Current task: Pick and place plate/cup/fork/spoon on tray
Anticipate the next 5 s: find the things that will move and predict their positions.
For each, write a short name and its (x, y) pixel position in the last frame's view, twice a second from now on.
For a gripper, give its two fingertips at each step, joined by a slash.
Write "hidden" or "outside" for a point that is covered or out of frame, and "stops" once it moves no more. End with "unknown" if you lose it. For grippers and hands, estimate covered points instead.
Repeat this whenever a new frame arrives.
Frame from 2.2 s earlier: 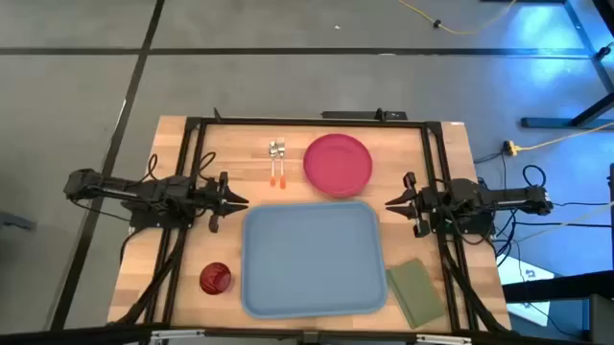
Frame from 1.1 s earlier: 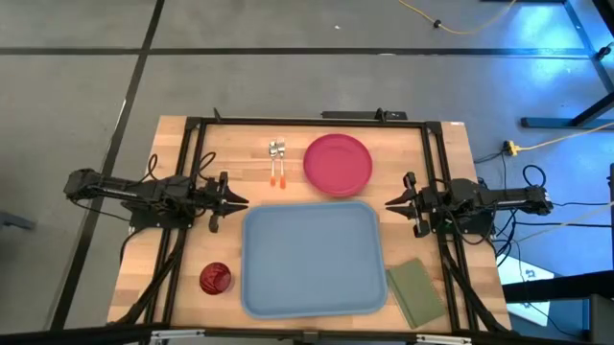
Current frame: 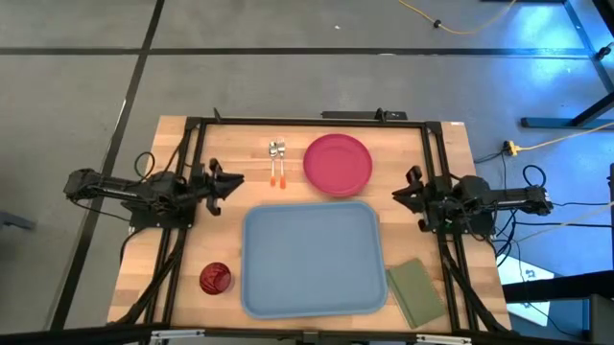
pink plate: (338, 165) (338, 165) (338, 165) (338, 165) (338, 165) (339, 165) (340, 164) (337, 169) (328, 183) (320, 197) (314, 219)
robot's left gripper: (244, 175)/(244, 179) (237, 158)/(238, 161) (247, 160)/(248, 163) (247, 159)/(248, 162) (247, 160)/(248, 163) (249, 162)/(250, 165) stops
robot's right gripper: (394, 197)/(393, 194) (401, 175)/(401, 172) (383, 144)/(385, 142) (366, 139)/(368, 137) (364, 147)/(366, 145) (362, 150)/(366, 147) (365, 149)/(370, 145) (368, 160)/(373, 157) (365, 155)/(365, 155) (343, 135)/(343, 135) (327, 192)/(327, 192)

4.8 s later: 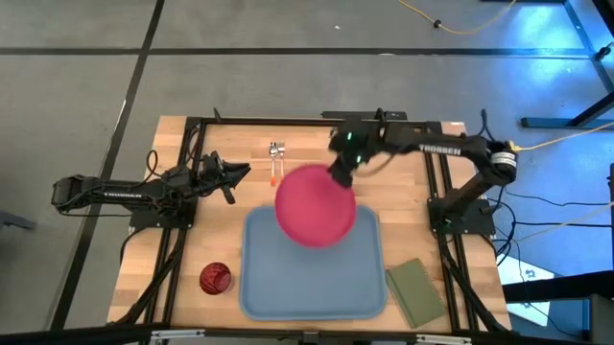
pink plate: (315, 205) (313, 239) (311, 252) (310, 260) stops
robot's left gripper: (250, 165)/(251, 168) (250, 165)/(251, 168) (250, 164)/(251, 167) (250, 164)/(251, 167) (249, 164)/(251, 167) (252, 189)/(251, 193) (245, 225)/(244, 229) (221, 257)/(222, 260) (216, 265)/(217, 269) (219, 252)/(221, 256) (215, 254)/(218, 261)
robot's right gripper: (328, 172)/(328, 172) (330, 208)/(330, 208) (327, 228)/(327, 227) (329, 230)/(330, 228) (322, 217)/(322, 215) (325, 182)/(326, 180) (367, 179)/(369, 178) (371, 187)/(372, 186) (366, 193)/(367, 192) stops

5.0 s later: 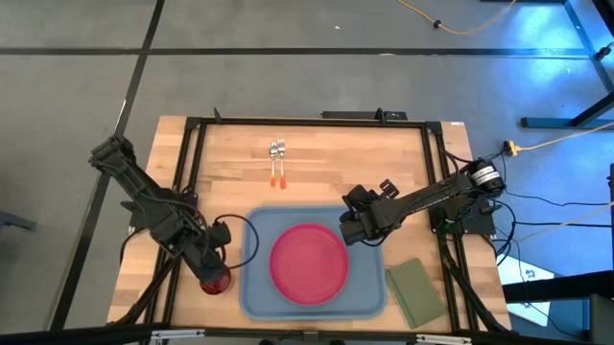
red translucent cup: (215, 278) hidden hidden (213, 284) (235, 264) (280, 237) (327, 222) (343, 219) (345, 218) (342, 220) (340, 223)
robot's left gripper: (215, 254)/(218, 261) (212, 261)/(215, 268) (215, 260)/(218, 268) (212, 267)/(212, 268) (215, 256)/(215, 256) (280, 214)/(280, 214) (324, 210)/(324, 210) (346, 209)/(346, 209) (342, 204)/(342, 204) (338, 209)/(338, 209) (336, 209)/(336, 209)
robot's right gripper: (362, 195)/(363, 194) (362, 196)/(363, 195) (362, 196)/(363, 195) (361, 196)/(362, 195) (363, 201)/(364, 200) (398, 252)/(399, 250) (414, 310)/(415, 308) (416, 323)/(417, 321) stops

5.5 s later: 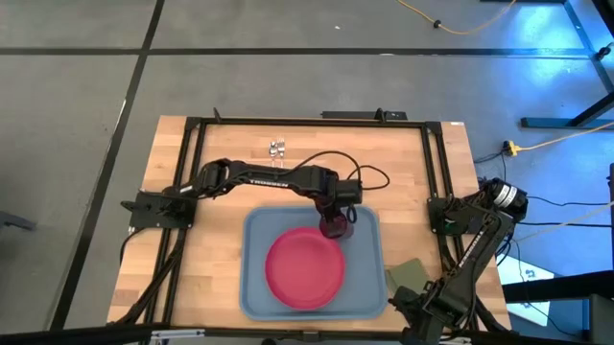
red translucent cup: (337, 225) (340, 223) (342, 220) (343, 219) (343, 219) (343, 219) (344, 220) (348, 221) (352, 222) stops
robot's left gripper: (335, 213)/(335, 214) (334, 210)/(335, 212) (337, 213)/(338, 217) (339, 206)/(340, 210) (337, 207)/(338, 211) (314, 210)/(314, 210) (325, 211)/(325, 211) (331, 220)/(331, 220) (337, 224)/(337, 224) (333, 209)/(333, 210) (341, 219)/(341, 219)

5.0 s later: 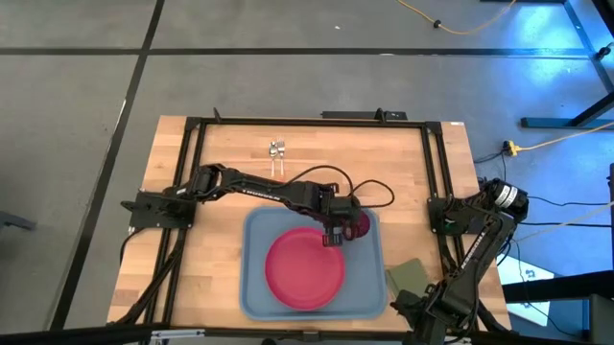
robot's left gripper: (341, 219)/(341, 219) (342, 225)/(342, 225) (297, 193)/(297, 193) (273, 180)/(273, 180) (263, 161)/(263, 161) (280, 149)/(280, 149) (281, 151)/(281, 151) (269, 142)/(271, 144) (268, 149)/(273, 150) (271, 163)/(276, 164) (274, 166)/(279, 167)
robot's right gripper: (419, 328)/(420, 327) (419, 328)/(420, 327) (419, 330)/(420, 328) (393, 299)/(394, 297) (347, 226)/(347, 224) (362, 145)/(364, 144) (374, 147)/(375, 146) (383, 166)/(384, 164) (381, 185)/(382, 184) stops

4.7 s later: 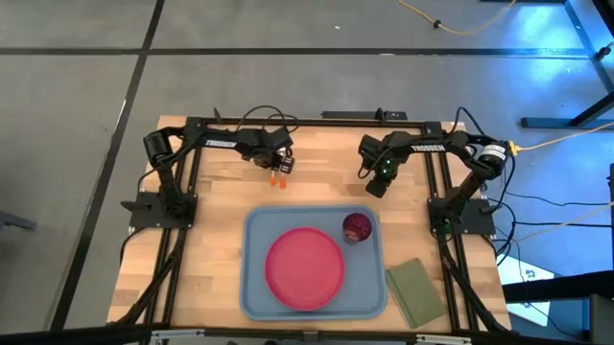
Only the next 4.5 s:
orange-handled spoon: (272, 163) (272, 162) (271, 160) (271, 159) (271, 180) (265, 219) hidden hidden (257, 251) (256, 252)
robot's left gripper: (273, 164)/(278, 165) (273, 169)/(278, 171) (276, 166)/(276, 166) (273, 162)/(273, 163) (274, 182)/(274, 183) (267, 217)/(267, 217) (261, 237)/(262, 237) (259, 246)/(259, 246) (257, 247)/(260, 247) (255, 243)/(259, 243)

